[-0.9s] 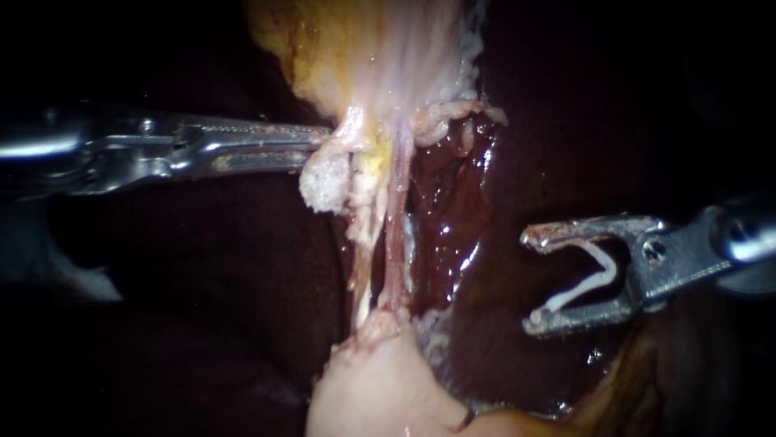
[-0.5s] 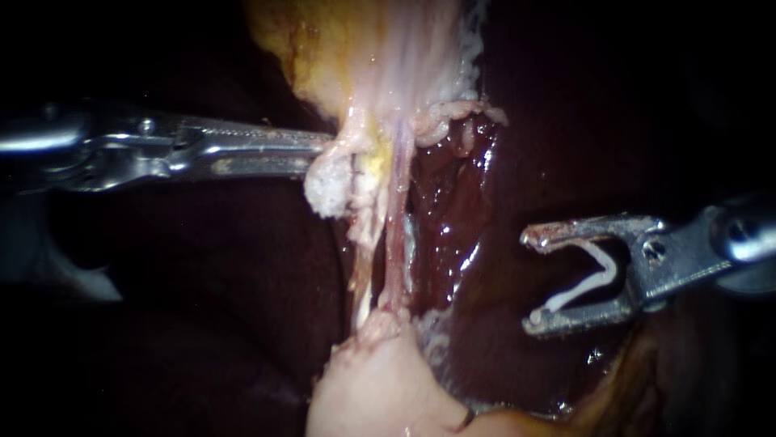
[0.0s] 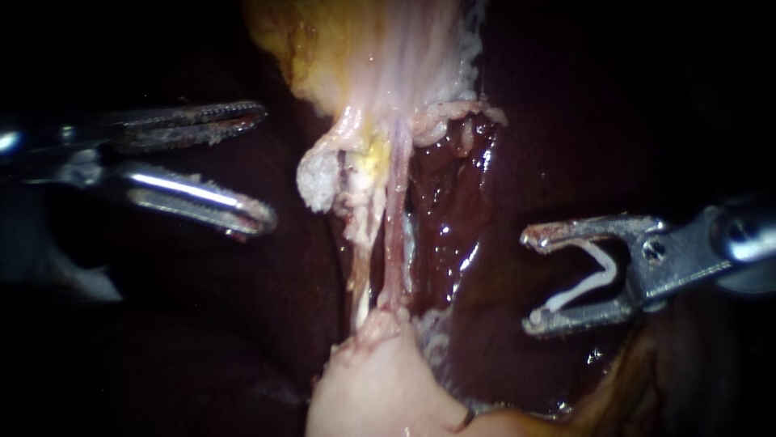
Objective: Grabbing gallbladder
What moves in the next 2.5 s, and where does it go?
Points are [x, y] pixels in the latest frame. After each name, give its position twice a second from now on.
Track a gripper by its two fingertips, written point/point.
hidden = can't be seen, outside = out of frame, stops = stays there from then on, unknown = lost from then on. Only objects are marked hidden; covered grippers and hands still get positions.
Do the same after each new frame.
gallbladder: [369, 75] [369, 75] [369, 75] [368, 74] [349, 70] [337, 67]
left gripper: [266, 112]/[274, 225] [312, 115]/[324, 235] [339, 123]/[350, 218] [343, 143]/[339, 151] [295, 119]/[291, 126] [266, 104]/[262, 112]

